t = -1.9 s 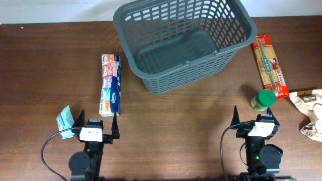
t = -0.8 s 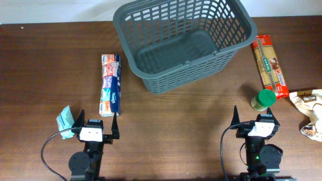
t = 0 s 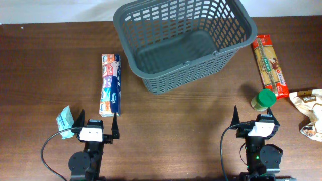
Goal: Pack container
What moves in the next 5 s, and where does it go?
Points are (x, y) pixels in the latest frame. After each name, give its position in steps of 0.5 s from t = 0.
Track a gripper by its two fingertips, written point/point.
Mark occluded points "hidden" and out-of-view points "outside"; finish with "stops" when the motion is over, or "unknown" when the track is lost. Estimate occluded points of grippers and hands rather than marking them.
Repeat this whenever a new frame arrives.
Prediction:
robot's left gripper: (87, 111)/(114, 113) (87, 111)/(114, 113) (86, 111)/(114, 113) (95, 106)/(123, 113) (123, 112)/(143, 135) (138, 123)/(149, 157) (140, 124)/(148, 158) (122, 101)/(142, 122) (144, 89)/(173, 107) (156, 84)/(185, 101) (161, 90)/(193, 99)
robot's right gripper: (237, 107)/(265, 108) (237, 107)/(265, 108) (237, 107)/(265, 108) (237, 107)/(265, 108) (221, 111)/(246, 104) (236, 94)/(268, 85) (235, 84)/(265, 75) (253, 70)/(289, 70) (241, 45)/(272, 43) (239, 53)/(270, 51) (235, 31)/(266, 28)

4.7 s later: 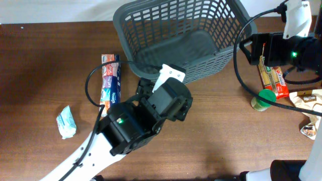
robot's left gripper: (153, 84)/(184, 96) (166, 94)/(198, 103) (163, 98)/(195, 108) (170, 107)/(198, 117) (183, 113)/(191, 116) (182, 104)/(182, 104) (173, 90)/(173, 90) (176, 88)/(176, 88) (177, 89)/(177, 89) (179, 88)/(179, 88) (173, 80)/(173, 80)
robot's right gripper: (242, 44)/(274, 41) (228, 31)/(255, 28) (223, 27)/(248, 20) (216, 15)/(239, 10) (225, 11)/(226, 10) (228, 20)/(228, 20) (237, 26)/(237, 26) (241, 28)/(241, 28) (237, 37)/(237, 37) (235, 38)/(235, 38) (235, 40)/(235, 40)

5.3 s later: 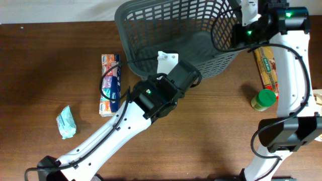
robot's left gripper: (167, 77)/(167, 77) (162, 74)/(162, 74) (156, 71)/(156, 71) (148, 68)/(148, 68) (146, 68)/(146, 68) (142, 66)/(142, 66) (138, 66)/(140, 65) (134, 67)/(143, 65) (135, 68)/(150, 67) (104, 72)/(138, 67) (60, 80)/(96, 68)
robot's right gripper: (231, 41)/(231, 41) (224, 43)/(224, 43) (224, 45)/(224, 45) (224, 46)/(224, 46) (224, 46)/(224, 46) (224, 47)/(224, 47) (221, 48)/(221, 48) (219, 46)/(222, 46) (214, 25)/(237, 21) (230, 20)/(263, 16) (280, 22)/(317, 34)

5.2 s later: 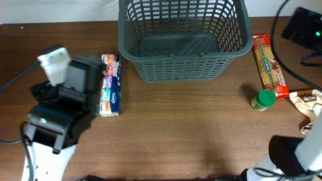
robot's left gripper: (42, 84)/(77, 68) (36, 95)/(68, 76) stops
robot's right gripper: (292, 24)/outside (281, 54)/(311, 69) (279, 60)/(306, 76) (273, 73)/(298, 88) (274, 83)/(301, 99) (265, 90)/(288, 106) (263, 83)/(283, 100) (254, 92)/(274, 108) (256, 89)/(275, 106) (261, 92)/(278, 110) (257, 95)/(276, 112)

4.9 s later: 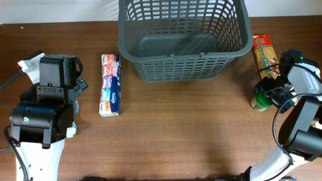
green-lidded jar: (263, 100) (263, 100) (263, 100) (263, 100) (263, 100) (263, 100) (263, 100) (262, 100) (261, 100) (261, 100) (273, 94)
robot's right gripper: (258, 95)/(276, 112) (255, 96)/(274, 112) (249, 95)/(269, 108) (249, 95)/(269, 108) (249, 94)/(269, 107) (249, 94)/(269, 107) (249, 94)/(269, 107) (249, 95)/(270, 107) (249, 96)/(269, 108) (254, 98)/(265, 105) (258, 100)/(270, 107)

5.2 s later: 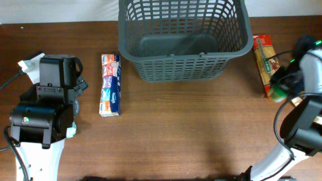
green-lidded jar: (280, 91) (278, 52) (277, 13) (229, 3) (206, 16) (203, 28) (204, 39) (205, 50) (205, 53) stops
robot's right gripper: (275, 87)/(287, 95) (294, 45)/(306, 56) (268, 6)/(282, 13) outside (199, 10)/(213, 10) (202, 34)/(215, 34) (208, 40)/(222, 41) (201, 49)/(214, 50) (201, 52)/(213, 52) (200, 52)/(213, 52) (197, 51)/(215, 51)

